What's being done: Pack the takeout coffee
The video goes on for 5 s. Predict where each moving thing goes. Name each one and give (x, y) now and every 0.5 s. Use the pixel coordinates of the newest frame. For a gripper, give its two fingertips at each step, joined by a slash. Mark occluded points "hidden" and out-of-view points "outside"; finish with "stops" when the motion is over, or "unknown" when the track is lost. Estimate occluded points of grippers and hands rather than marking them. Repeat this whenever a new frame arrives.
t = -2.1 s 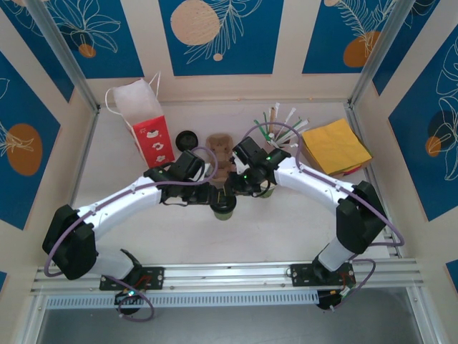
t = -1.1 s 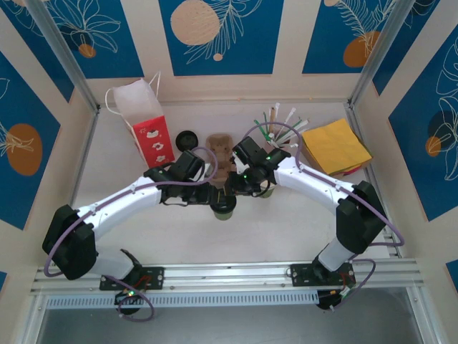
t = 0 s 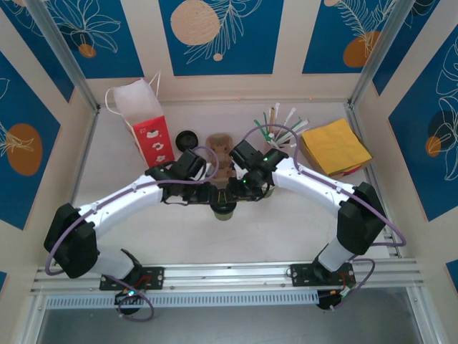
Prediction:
robot's left gripper: (210, 200)/(216, 200) (208, 193)/(215, 192) (209, 193)/(214, 193) (211, 195)/(215, 195) (208, 194)/(214, 194) (206, 199)/(211, 199) (209, 203)/(213, 202) (210, 204)/(213, 204) (208, 206)/(214, 206) (209, 208)/(218, 208) (209, 209)/(216, 210)

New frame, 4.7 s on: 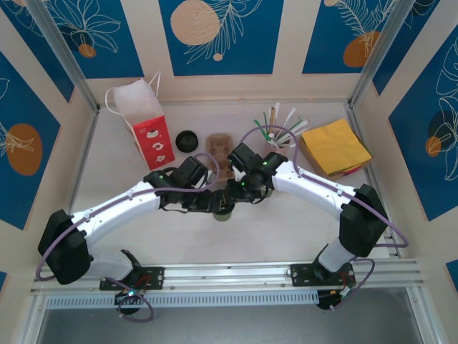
red and white paper bag: (145, 125) (145, 125) (145, 125) (145, 125) (145, 125) (145, 125) (145, 125) (145, 125) (145, 125) (146, 141) (150, 165)
robot's left gripper: (209, 208)/(217, 208) (209, 209)/(216, 209) (208, 203)/(217, 204) (198, 185)/(214, 186) (172, 152)/(198, 149) (164, 131)/(192, 127) (149, 113)/(170, 109) (154, 101)/(168, 99) (155, 104)/(159, 103) (157, 117)/(157, 117) (167, 151)/(167, 151)
robot's right gripper: (229, 201)/(236, 200) (229, 201)/(237, 200) (229, 201)/(238, 200) (232, 186)/(245, 186) (236, 161)/(259, 164) (241, 144)/(267, 144) (240, 137)/(266, 137) (242, 136)/(267, 135) (246, 133)/(271, 134) (244, 135)/(268, 135) (238, 136)/(263, 136)

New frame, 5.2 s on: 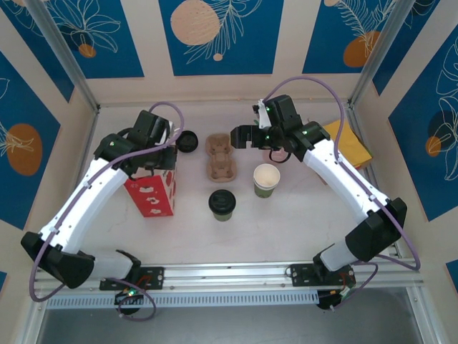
robot's left gripper: (170, 158)/(170, 158) (170, 163)/(170, 163) (160, 157)/(179, 159) (153, 137)/(172, 137) (189, 119)/(207, 120) (220, 130)/(236, 131) (222, 142)/(235, 142) (218, 153)/(228, 152) (213, 155)/(223, 154) stops
robot's right gripper: (235, 139)/(259, 138) (233, 140)/(258, 138) (233, 141)/(258, 139) (235, 140)/(260, 138) (244, 138)/(269, 138) (259, 139)/(285, 141) (263, 145)/(288, 147) (263, 149)/(288, 151) stops

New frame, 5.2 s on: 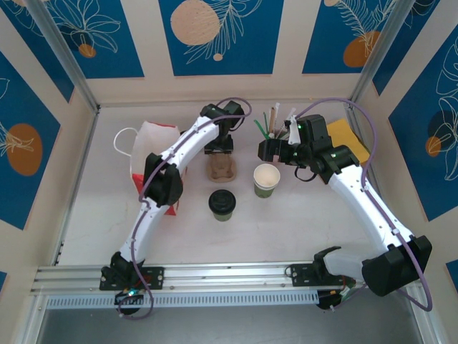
brown pulp cup carrier: (221, 157) (221, 157) (221, 157) (221, 157) (221, 157) (221, 157) (223, 156) (223, 156) (222, 155) (221, 151) (220, 145)
robot's left gripper: (212, 153)/(222, 153) (216, 155)/(227, 156) (212, 156)/(224, 157) (215, 162)/(227, 161) (212, 160)/(224, 159) (214, 158)/(225, 157) (215, 157)/(227, 156) (216, 157)/(226, 157) (217, 157)/(224, 157) (216, 152)/(223, 152) (216, 145)/(224, 145)

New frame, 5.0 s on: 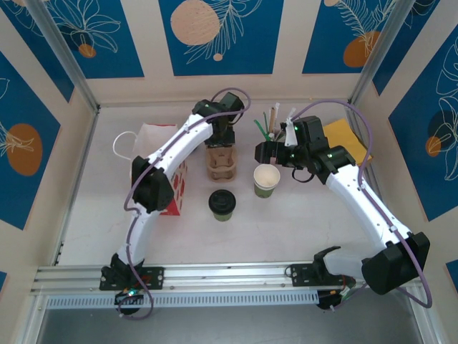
brown pulp cup carrier: (220, 145) (219, 135) (217, 125) (203, 106) (183, 91) (157, 98) (147, 119) (149, 126) (151, 134) (153, 141) (153, 145)
robot's left gripper: (216, 145)/(224, 144) (217, 134)/(225, 134) (215, 122)/(223, 122) (208, 106)/(217, 107) (175, 87)/(185, 87) (150, 100)/(159, 100) (143, 120)/(152, 120) (147, 137)/(156, 137) (148, 147)/(156, 147) (149, 140)/(157, 140) (150, 140)/(158, 141)
robot's right gripper: (259, 153)/(283, 155) (253, 156)/(277, 157) (247, 156)/(270, 156) (240, 154)/(264, 153) (228, 156)/(253, 154) (226, 159)/(251, 156) (218, 160)/(242, 156) (213, 163)/(236, 157) stops

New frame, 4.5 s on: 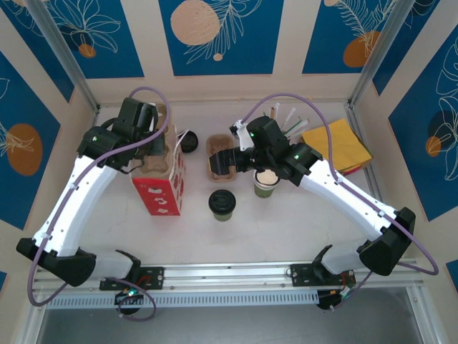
red and white paper bag: (158, 171) (158, 171) (158, 172) (159, 173) (159, 175) (158, 176) (157, 178) (156, 181) stops
brown pulp cup carrier: (153, 141) (153, 145) (154, 150) (155, 158) (155, 164) (155, 166) (155, 168) (154, 172) (154, 173) (154, 175) (155, 178)
robot's left gripper: (149, 140)/(157, 140) (150, 140)/(158, 141) (148, 151)/(156, 152) (150, 158)/(158, 159) (151, 165)/(159, 165) (152, 167)/(159, 167) (152, 172)/(159, 172) (152, 174)/(159, 174) (153, 176)/(160, 176) (154, 177)/(161, 177) (154, 182)/(161, 182)

